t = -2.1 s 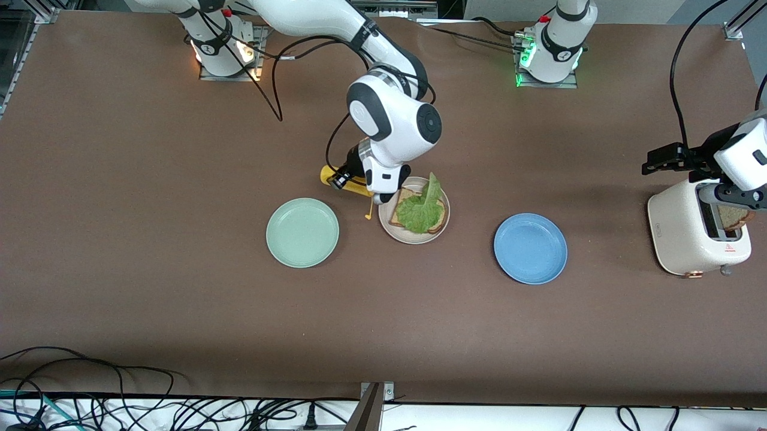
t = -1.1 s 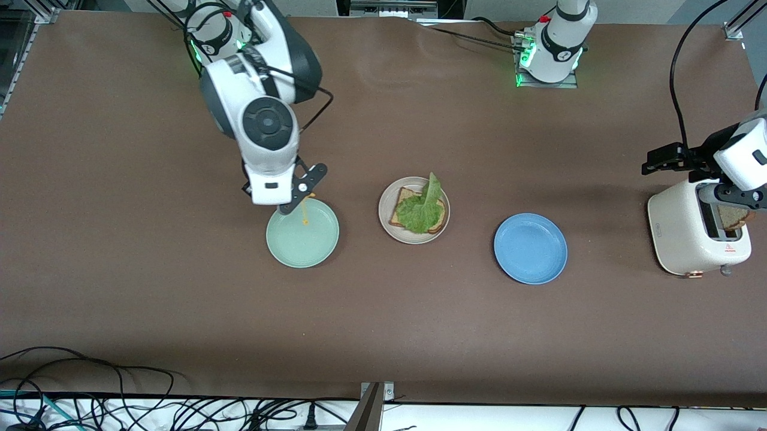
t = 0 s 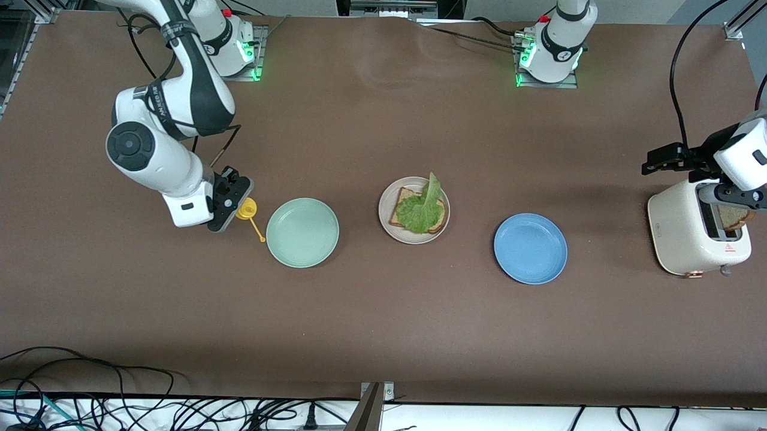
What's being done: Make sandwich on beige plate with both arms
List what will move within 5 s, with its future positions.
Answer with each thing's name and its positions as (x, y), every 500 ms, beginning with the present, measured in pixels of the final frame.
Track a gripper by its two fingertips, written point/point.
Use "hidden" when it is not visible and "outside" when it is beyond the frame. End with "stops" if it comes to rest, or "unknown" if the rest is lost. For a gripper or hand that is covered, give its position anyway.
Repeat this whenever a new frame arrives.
yellow mustard bottle: (244, 208) (232, 214) (229, 220) (234, 222) (238, 223) (236, 225) (235, 226) (235, 227) (233, 225) (229, 225) (230, 219)
robot's right gripper: (226, 212)/(235, 199) (222, 220)/(229, 208) (228, 226)/(233, 215) (239, 228)/(244, 218) (239, 228)/(244, 218) (237, 233)/(241, 222) (236, 233)/(240, 222) (234, 236)/(242, 218) (232, 239)/(240, 217) (220, 240)/(231, 216) (219, 233)/(230, 205)

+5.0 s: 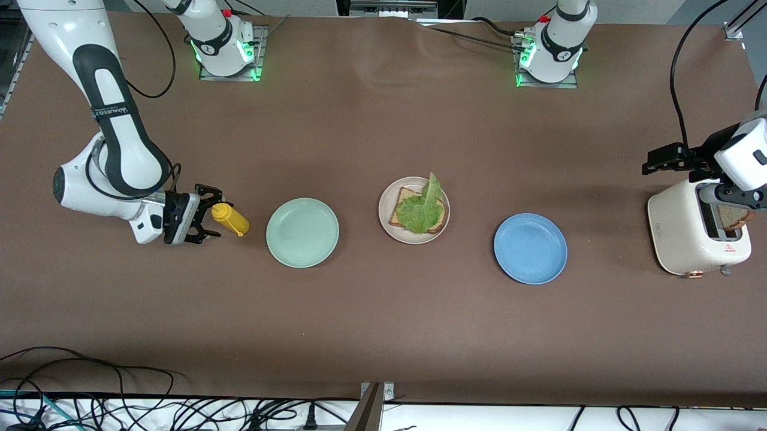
robot's left gripper: (645, 169)/(688, 177) (645, 169)/(688, 177) (645, 169)/(688, 177) (645, 169)/(688, 177) (645, 169)/(688, 177) (663, 170)/(709, 176) (727, 183)/outside (732, 200)/outside (725, 196)/(749, 198) (728, 196)/(733, 196) (755, 184)/(759, 184)
robot's right gripper: (219, 233)/(230, 206) (224, 224)/(235, 196) (211, 219)/(223, 190) (186, 209)/(205, 179) (174, 203)/(203, 181) (166, 178)/(205, 167) (122, 170)/(165, 166) (105, 163)/(148, 162) (86, 157)/(129, 159) (82, 157)/(127, 159) (76, 152)/(121, 155)

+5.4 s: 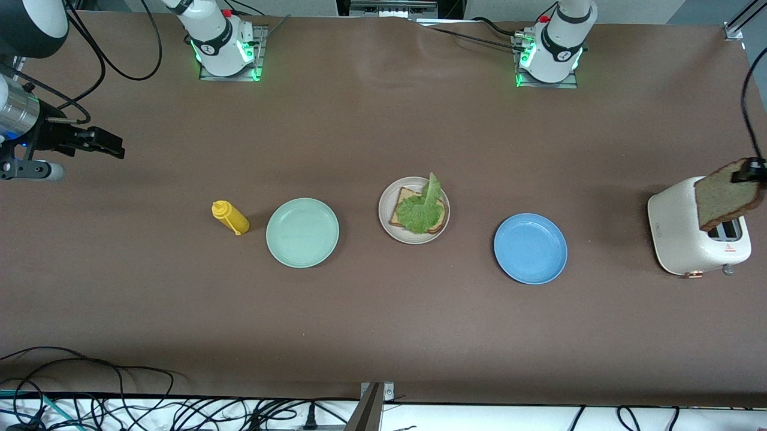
toasted bread slice: (727, 194) (619, 192) (480, 178) (427, 184) (412, 193) (412, 195) (413, 199) stops
robot's left gripper: (734, 177)/(738, 178) (635, 178)/(638, 180) (493, 167)/(495, 169) (437, 175)/(438, 177) (424, 184)/(424, 186) (423, 186)/(428, 195) (442, 191)/(452, 214) (481, 196)/(498, 226) (516, 176)/(546, 206) (594, 181)/(639, 204) (609, 158)/(657, 170)
robot's right gripper: (75, 152)/(120, 155) (79, 153)/(124, 156) (83, 155)/(127, 157) (88, 156)/(132, 158) (88, 156)/(132, 158) (88, 157)/(132, 159) (90, 158)/(134, 160) (95, 159)/(138, 160) (90, 160)/(135, 161) (80, 153)/(128, 153) (75, 147)/(124, 149)

